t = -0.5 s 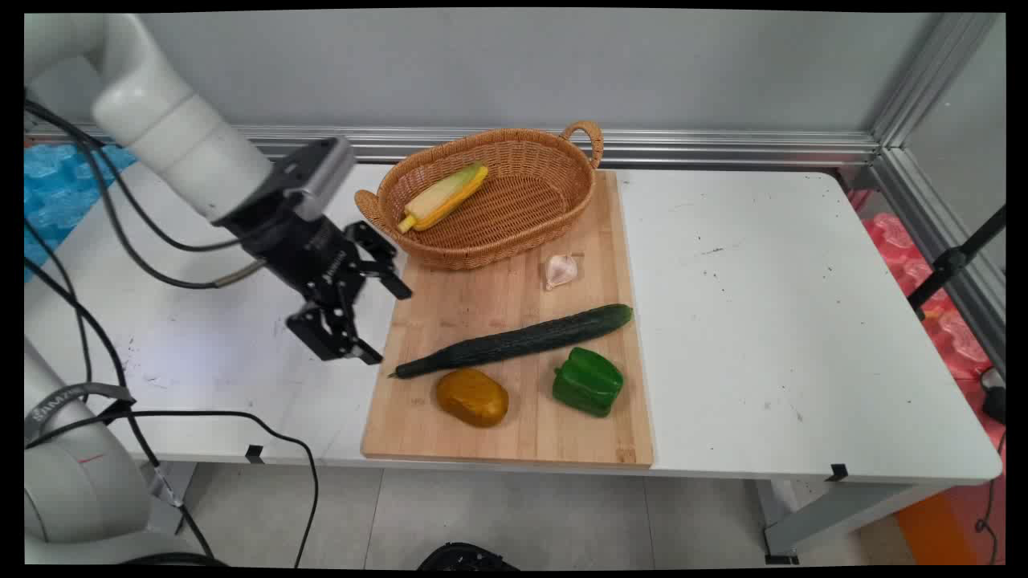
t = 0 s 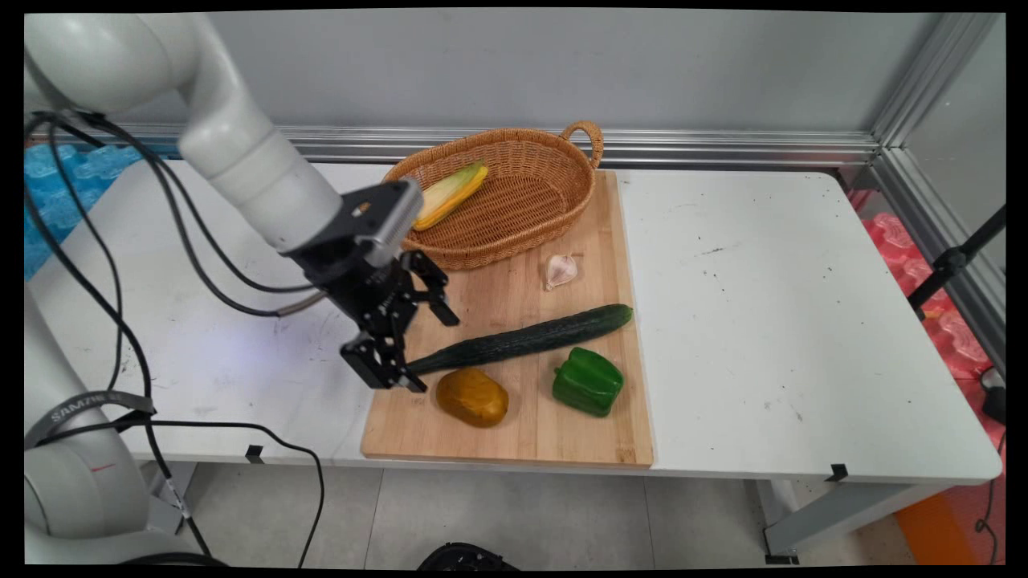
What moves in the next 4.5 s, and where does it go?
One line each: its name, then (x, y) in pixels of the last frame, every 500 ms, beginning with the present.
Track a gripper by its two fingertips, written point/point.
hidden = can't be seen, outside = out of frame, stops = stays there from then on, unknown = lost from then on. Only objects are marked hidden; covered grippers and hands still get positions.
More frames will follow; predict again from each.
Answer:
yellow-brown potato: (472, 397) (471, 399) (470, 401) (467, 395) (459, 355) (460, 274) (463, 186) (487, 154) (508, 158) (524, 172)
black robot gripper: (422, 390)/(456, 323) (437, 404)/(467, 344) (452, 418)/(478, 366) (463, 421)/(485, 376) (456, 384)/(475, 336) (463, 298)/(466, 256) (472, 204)/(458, 170) (498, 167)/(478, 145) (519, 169)/(499, 148) (535, 181)/(514, 161)

